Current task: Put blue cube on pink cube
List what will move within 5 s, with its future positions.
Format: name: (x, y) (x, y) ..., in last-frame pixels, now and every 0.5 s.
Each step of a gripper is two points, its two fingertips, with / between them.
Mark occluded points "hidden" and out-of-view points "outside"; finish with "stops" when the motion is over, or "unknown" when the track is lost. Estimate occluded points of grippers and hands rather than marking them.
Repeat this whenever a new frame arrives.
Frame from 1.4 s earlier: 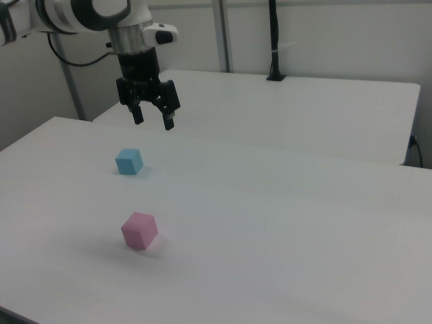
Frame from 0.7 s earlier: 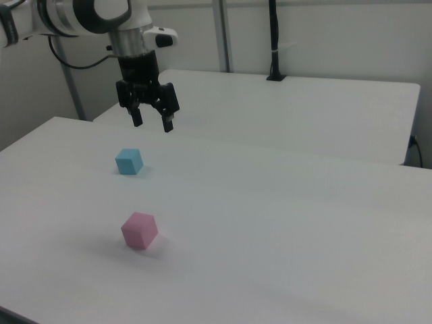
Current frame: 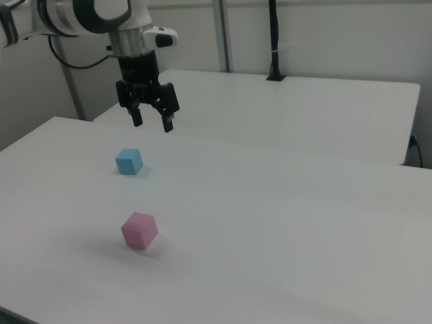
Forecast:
gripper: (169, 131)/(141, 126) (169, 131)/(141, 126) (169, 131)/(141, 126) (170, 131)/(142, 126) (170, 131)/(142, 126) (170, 131)/(142, 126) (173, 129)/(146, 125) (155, 132)/(127, 131) (137, 143)/(110, 143) (136, 148)/(112, 148) (141, 154)/(118, 153)

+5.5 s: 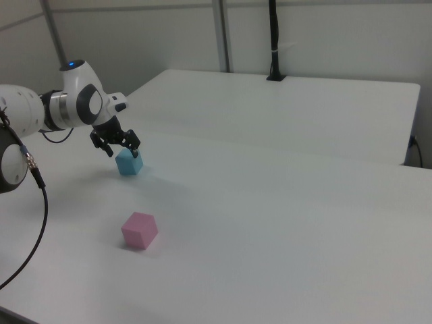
blue cube: (129, 161) (130, 161) (130, 161) (130, 161) (130, 161) (129, 161) (130, 153) (133, 131) (136, 112) (127, 127) (119, 143)
gripper: (136, 156)/(113, 156) (137, 162)/(116, 162) (139, 148)/(122, 147) (140, 144)/(119, 144) (141, 155)/(119, 154) (136, 162)/(115, 161) (134, 165)/(121, 164) (136, 143)/(123, 142) (141, 116)/(127, 115) (129, 122)/(114, 121) (121, 143)/(104, 143)

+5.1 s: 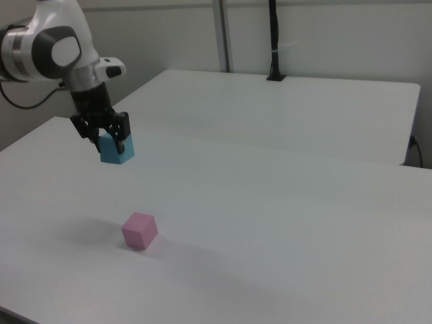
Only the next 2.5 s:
blue cube: (116, 147) (128, 171) (135, 189) (136, 198) (137, 207) (136, 211)
gripper: (122, 152)/(104, 151) (134, 182)/(116, 181) (139, 199)/(121, 198) (143, 208)/(125, 206) (144, 213)/(126, 211) (150, 211)/(119, 208)

